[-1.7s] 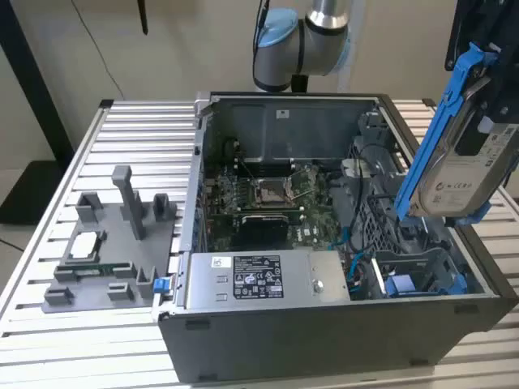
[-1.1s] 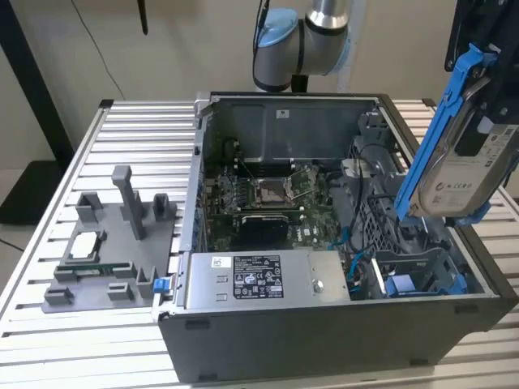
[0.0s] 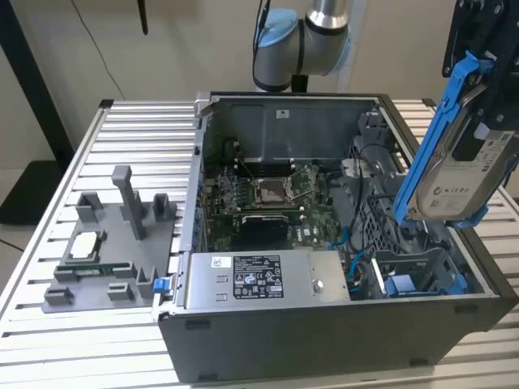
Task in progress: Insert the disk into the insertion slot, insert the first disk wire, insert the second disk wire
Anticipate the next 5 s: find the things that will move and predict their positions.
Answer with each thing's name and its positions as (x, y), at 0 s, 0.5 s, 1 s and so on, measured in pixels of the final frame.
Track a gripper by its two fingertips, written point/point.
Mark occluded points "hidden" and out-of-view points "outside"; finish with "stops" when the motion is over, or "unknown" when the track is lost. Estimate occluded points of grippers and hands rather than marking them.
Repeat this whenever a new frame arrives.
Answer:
hard disk in blue caddy: (463, 150) (461, 155) (458, 162) (456, 173) (454, 180) (452, 186) (450, 190) (448, 194) (445, 202) (441, 208) (438, 213)
black robot gripper: (457, 150)/(463, 159) (454, 154)/(461, 163) (452, 162)/(458, 171) (449, 173)/(456, 182) (447, 179)/(454, 188) (446, 185)/(452, 194) (444, 189)/(450, 198) (441, 193)/(448, 202) (438, 200)/(444, 209) (434, 207)/(440, 216) (430, 212)/(437, 221)

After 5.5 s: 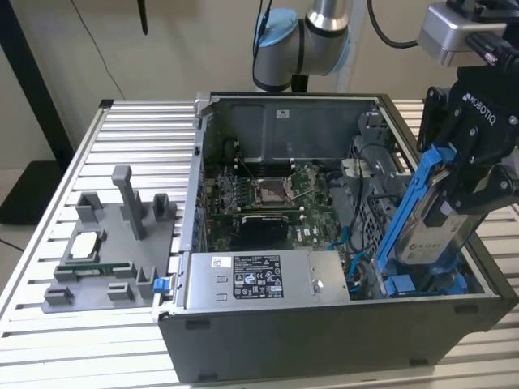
hard disk in blue caddy: (435, 216) (435, 218) (433, 224) (428, 238) (423, 251) (418, 264) (417, 267) (415, 270) (414, 273) stops
black robot gripper: (427, 216)/(433, 224) (427, 218)/(433, 227) (426, 219)/(432, 230) (421, 218)/(431, 234) (416, 218)/(429, 239) (412, 217)/(427, 244) (410, 213)/(426, 237) (407, 209)/(425, 231) (405, 205)/(423, 224) (403, 202)/(421, 219) (401, 200)/(416, 216)

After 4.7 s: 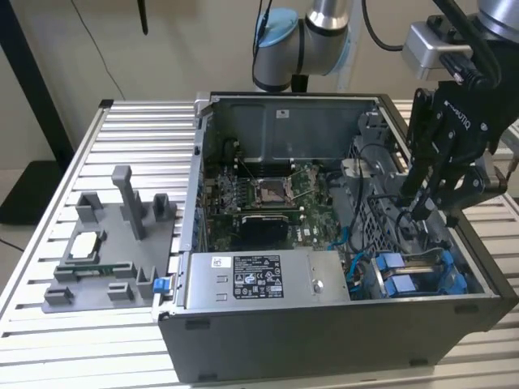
black robot gripper: (402, 202)/(419, 218) (401, 197)/(414, 215) (400, 187)/(409, 210) (400, 188)/(407, 207) (401, 192)/(406, 205) (401, 195)/(405, 203) (401, 196)/(405, 203) (401, 196)/(405, 203) (401, 196)/(405, 203) (404, 205)/(408, 212) (407, 215)/(411, 222)

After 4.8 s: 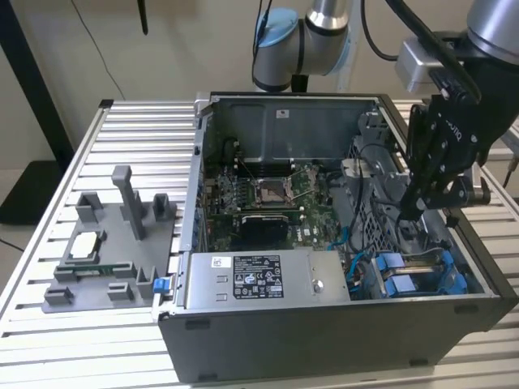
black disk wire: (389, 206) (391, 210) (393, 213) (394, 216) (396, 218) (397, 221) (398, 222) (398, 223) (401, 221) (404, 218) (406, 216)
black robot gripper: (406, 211)/(410, 219) (409, 219)/(413, 226) (411, 225)/(415, 232) (413, 229)/(417, 236) (414, 232)/(419, 240) (416, 236)/(420, 243) (417, 238)/(422, 245) (418, 240)/(423, 247) (421, 238)/(426, 245) (424, 236)/(429, 244) (426, 235)/(432, 243)

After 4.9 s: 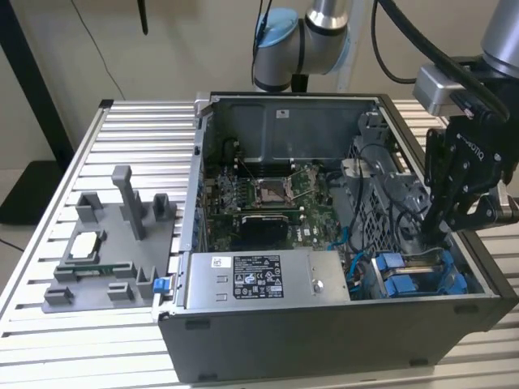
black robot gripper: (427, 235)/(432, 242) (426, 237)/(431, 244) (425, 239)/(430, 246) (425, 241)/(430, 249) (426, 245)/(430, 251) (426, 247)/(429, 253) (426, 248)/(429, 254) stops

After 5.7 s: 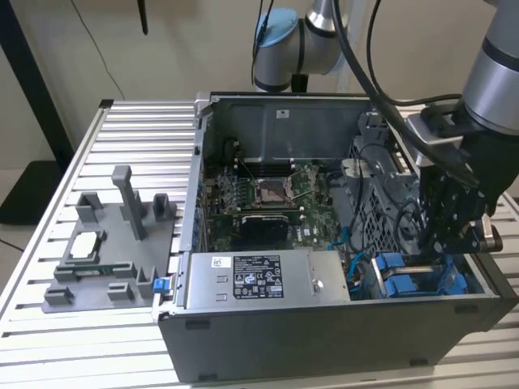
black robot gripper: (423, 252)/(426, 259) (426, 245)/(430, 253) (429, 238)/(435, 248) (432, 230)/(440, 243) (434, 224)/(444, 238) (435, 224)/(445, 238) (436, 224)/(446, 238) (437, 224)/(447, 237) (440, 222)/(449, 235) (443, 219)/(452, 232) (446, 217)/(454, 228)

